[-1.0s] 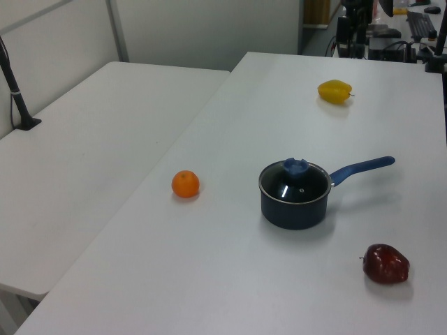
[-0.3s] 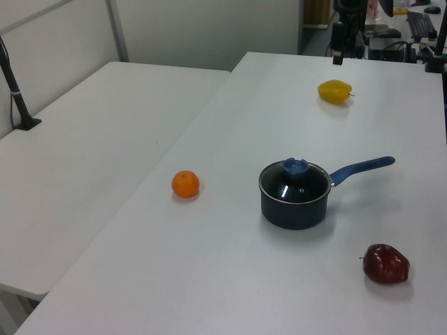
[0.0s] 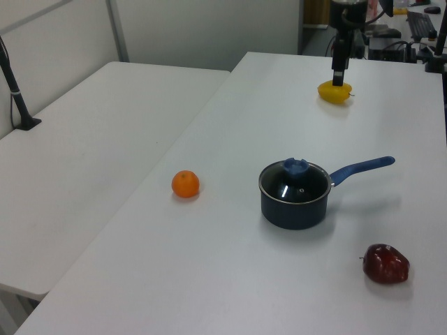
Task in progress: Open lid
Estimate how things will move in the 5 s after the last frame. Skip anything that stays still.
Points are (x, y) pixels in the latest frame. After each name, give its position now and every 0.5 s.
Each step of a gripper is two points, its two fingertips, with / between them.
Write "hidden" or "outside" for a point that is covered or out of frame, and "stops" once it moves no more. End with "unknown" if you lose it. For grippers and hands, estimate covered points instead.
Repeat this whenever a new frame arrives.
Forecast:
glass lid with blue knob: (295, 181) (295, 181) (295, 181) (295, 181) (295, 181) (295, 181) (295, 182) (296, 182) (296, 162) (295, 128) (308, 106)
gripper: (342, 68)/(336, 84) (335, 102)/(334, 120) (318, 137)/(318, 155) (306, 152)/(304, 171) (293, 157)/(292, 174) (293, 160)/(291, 177) (294, 163)/(293, 176) (295, 164)/(294, 176) (299, 148)/(296, 160) (296, 110)/(290, 119) (311, 90)/(303, 97)

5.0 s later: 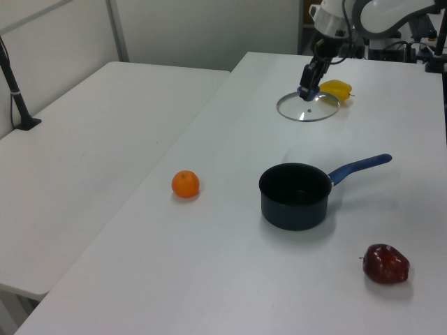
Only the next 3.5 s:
glass lid with blue knob: (308, 105) (318, 132) (318, 145) (317, 146) stops
gripper: (312, 90)/(303, 98) (320, 116)/(312, 124) (319, 130)/(312, 139) (320, 132)/(313, 141) (321, 132)/(312, 143) (323, 115)/(312, 129) (338, 70)/(328, 83) (365, 36)/(355, 49)

